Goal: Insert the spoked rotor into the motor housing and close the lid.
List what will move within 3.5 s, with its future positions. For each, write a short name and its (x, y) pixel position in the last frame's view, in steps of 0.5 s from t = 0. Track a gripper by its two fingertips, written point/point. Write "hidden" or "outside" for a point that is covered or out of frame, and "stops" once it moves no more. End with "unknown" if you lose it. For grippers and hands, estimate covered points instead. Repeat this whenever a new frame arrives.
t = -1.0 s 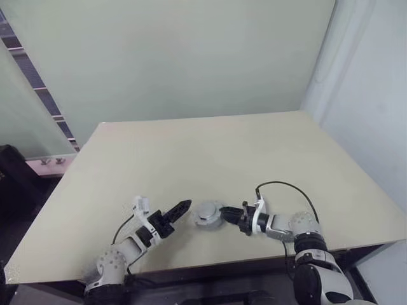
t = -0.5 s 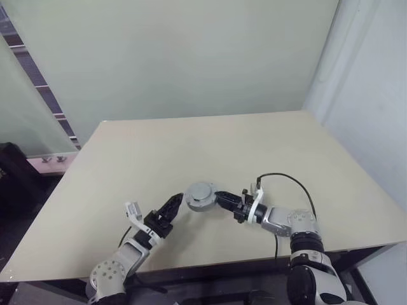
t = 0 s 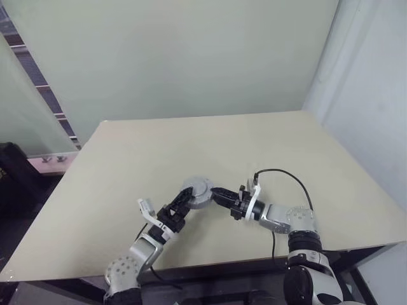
round gray motor housing: (198, 193) (198, 193) (198, 191) (192, 191) (161, 196) (154, 202) (147, 208) (148, 208)
left gripper: (192, 187)/(190, 196) (194, 186)/(192, 195) (196, 184)/(193, 193) (189, 184)/(187, 193) (163, 189)/(157, 196) (157, 195)/(150, 201) (149, 198)/(137, 202) (152, 195)/(126, 194)
right gripper: (211, 189)/(211, 196) (211, 189)/(212, 196) (211, 187)/(213, 193) (217, 186)/(220, 191) (207, 214)/(221, 194) (205, 217)/(218, 195) (209, 215)/(222, 194) (223, 204)/(238, 187)

